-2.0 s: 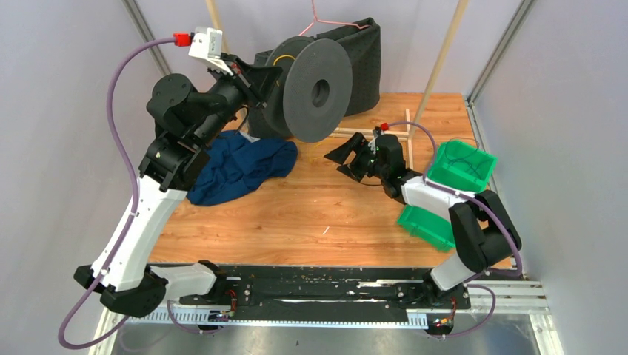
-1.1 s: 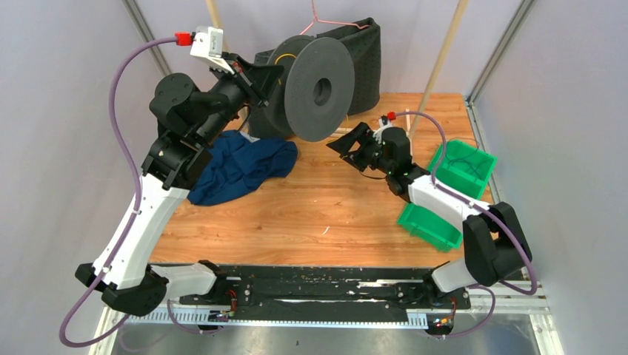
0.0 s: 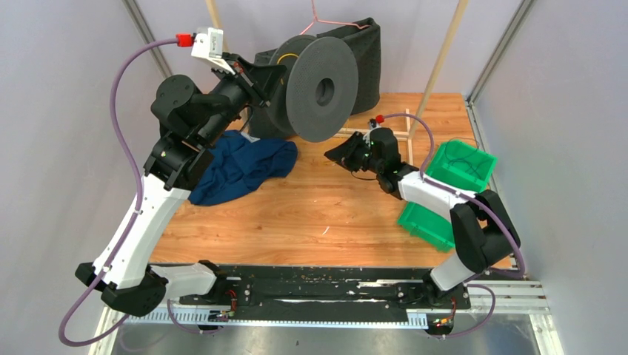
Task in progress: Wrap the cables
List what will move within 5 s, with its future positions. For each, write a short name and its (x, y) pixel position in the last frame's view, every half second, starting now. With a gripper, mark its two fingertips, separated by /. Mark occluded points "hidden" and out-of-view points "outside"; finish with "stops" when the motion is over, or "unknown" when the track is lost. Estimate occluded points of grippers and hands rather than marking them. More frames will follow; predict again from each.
dark grey spool: (310, 87) (289, 87) (282, 111) (294, 138) (304, 172) (311, 180) (329, 151) (324, 134) (310, 127) stops
thin yellow cable: (308, 90) (306, 108) (297, 151) (308, 149) (327, 135) (336, 139) (335, 134) (322, 131) (316, 135) (315, 140) (320, 143)
robot's left gripper: (285, 64)/(285, 64) (261, 69)/(261, 69) (260, 96)/(260, 96) (278, 114)/(278, 114) (301, 149)/(301, 149) (312, 161)/(312, 161) (322, 118)/(322, 118) (305, 111)/(305, 111) (283, 117)/(283, 117) (281, 114)/(281, 114) (287, 114)/(287, 114)
robot's right gripper: (325, 153)/(328, 155) (335, 168)/(335, 168) (313, 169)/(313, 169) (316, 103)/(316, 103) (349, 74)/(349, 74) (362, 101)/(362, 101) (371, 152)/(371, 152) (352, 167)/(352, 167) (348, 165)/(348, 165) (347, 180)/(347, 180) (338, 171)/(338, 171)

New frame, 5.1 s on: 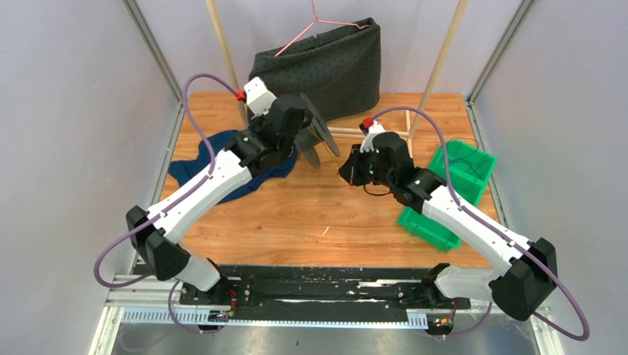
dark grey spool: (312, 129) (312, 140) (316, 160) (322, 180) (321, 170) (322, 144) (320, 147) (321, 145) (321, 145) (322, 139) (327, 123)
thin yellow cable: (321, 143) (323, 146) (322, 153) (324, 175) (327, 171) (325, 145) (322, 143) (322, 141) (320, 140) (322, 139) (327, 136)
robot's left gripper: (287, 116)/(287, 116) (295, 121)/(295, 121) (311, 132)/(311, 132) (322, 161)/(322, 161) (323, 144)/(323, 144) (319, 115)/(319, 115) (318, 118)/(318, 118) (317, 117)/(317, 117) (318, 116)/(318, 116) (320, 113)/(320, 113) (311, 97)/(311, 97)
robot's right gripper: (338, 171)/(338, 171) (331, 151)/(331, 151) (330, 139)/(330, 139) (337, 134)/(337, 134) (370, 141)/(379, 142) (360, 163)/(374, 161) (375, 157)/(390, 159) (377, 146)/(391, 148) (368, 155)/(378, 156) (370, 158)/(370, 158) (338, 190)/(338, 190)

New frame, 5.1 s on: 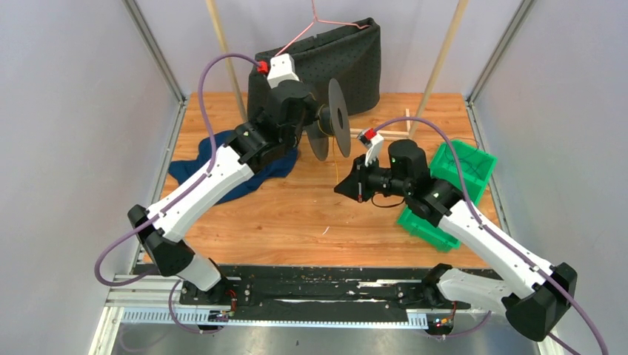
dark grey spool: (328, 119) (325, 135) (324, 157) (323, 173) (327, 180) (336, 198) (338, 212) (331, 218) (311, 213) stops
thin yellow cable: (329, 135) (326, 139) (325, 155) (325, 166) (329, 171) (339, 184) hidden hidden hidden (315, 236) (310, 241)
robot's left gripper: (309, 100)/(309, 100) (312, 112)/(312, 112) (322, 138)/(322, 138) (328, 149)/(328, 149) (331, 158)/(331, 158) (342, 167)/(342, 167) (352, 189)/(352, 189) (350, 193)/(350, 193) (354, 166)/(356, 168) (352, 158)/(355, 160) (315, 163)/(320, 166)
robot's right gripper: (335, 188)/(335, 188) (329, 157)/(329, 157) (330, 149)/(330, 149) (340, 153)/(340, 153) (341, 165)/(341, 165) (345, 182)/(345, 182) (345, 200)/(345, 200) (343, 201)/(343, 201) (339, 206)/(339, 206) (339, 206)/(339, 206) (348, 205)/(351, 205)

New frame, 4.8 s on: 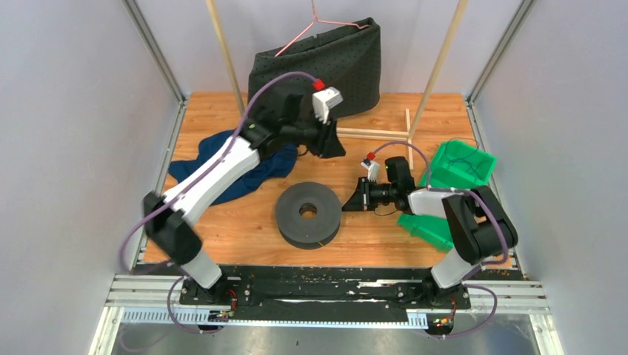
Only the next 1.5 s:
thin yellow cable: (312, 240) (306, 242) (298, 248) (296, 249)
robot's left gripper: (340, 149)/(345, 152) (272, 187)/(284, 190) (261, 183)/(273, 184) (256, 235)/(267, 235)
robot's right gripper: (342, 208)/(343, 208) (363, 196)/(373, 194) (384, 179)/(399, 177) (388, 182)/(406, 181)

